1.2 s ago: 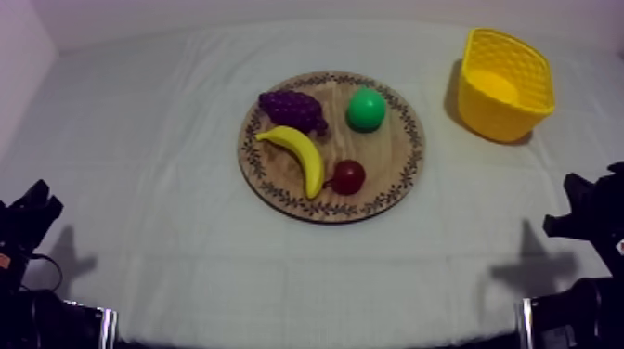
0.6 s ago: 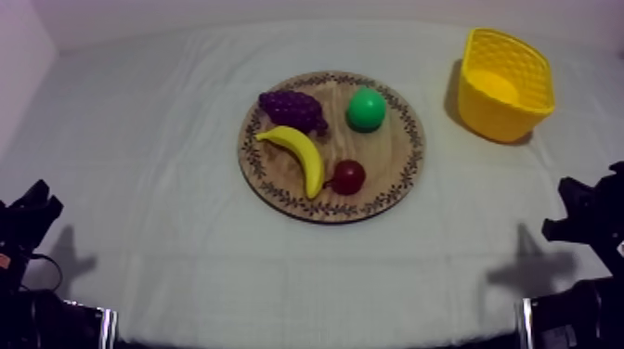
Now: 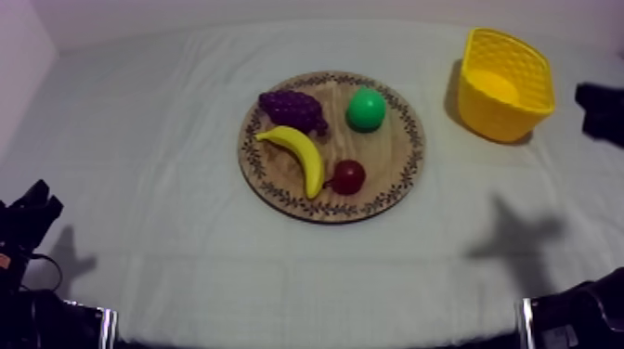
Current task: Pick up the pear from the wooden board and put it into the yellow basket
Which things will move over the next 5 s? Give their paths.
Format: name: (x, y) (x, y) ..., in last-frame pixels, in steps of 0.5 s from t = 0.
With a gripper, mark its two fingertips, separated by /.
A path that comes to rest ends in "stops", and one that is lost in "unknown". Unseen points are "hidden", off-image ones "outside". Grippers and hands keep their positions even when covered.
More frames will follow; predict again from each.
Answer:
green pear: (366, 110) (366, 110) (366, 110) (366, 110) (366, 110) (366, 110) (366, 110) (367, 110) (389, 101) (463, 62) (514, 40)
robot's right gripper: (579, 92)/(582, 92) outside (394, 21)/(398, 21) (389, 72)/(393, 70) (369, 85)/(422, 67) (361, 97)/(412, 79) (345, 115)/(394, 95) (346, 118)/(386, 103) (354, 114)/(392, 97) (445, 84)/(486, 69) (499, 49)/(540, 43)

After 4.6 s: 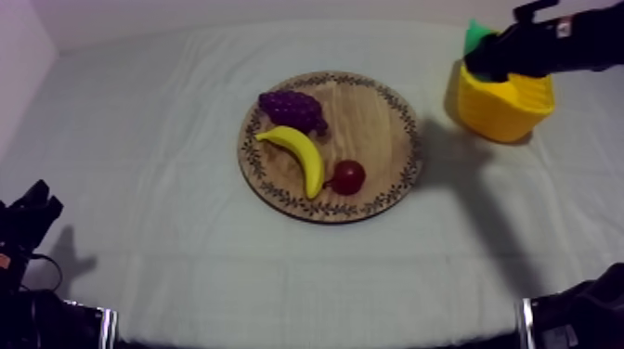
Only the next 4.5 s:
green pear: (485, 50) (522, 37) (518, 48) (514, 78) (507, 99) (492, 88) (502, 92) (509, 94) stops
robot's right gripper: (467, 68)/(509, 55) (502, 46)/(542, 43) (496, 55)/(533, 55) (484, 83)/(519, 82) (485, 84)/(525, 84) (539, 82)/(540, 82) (565, 121)/(566, 121) (555, 180)/(555, 180) stops

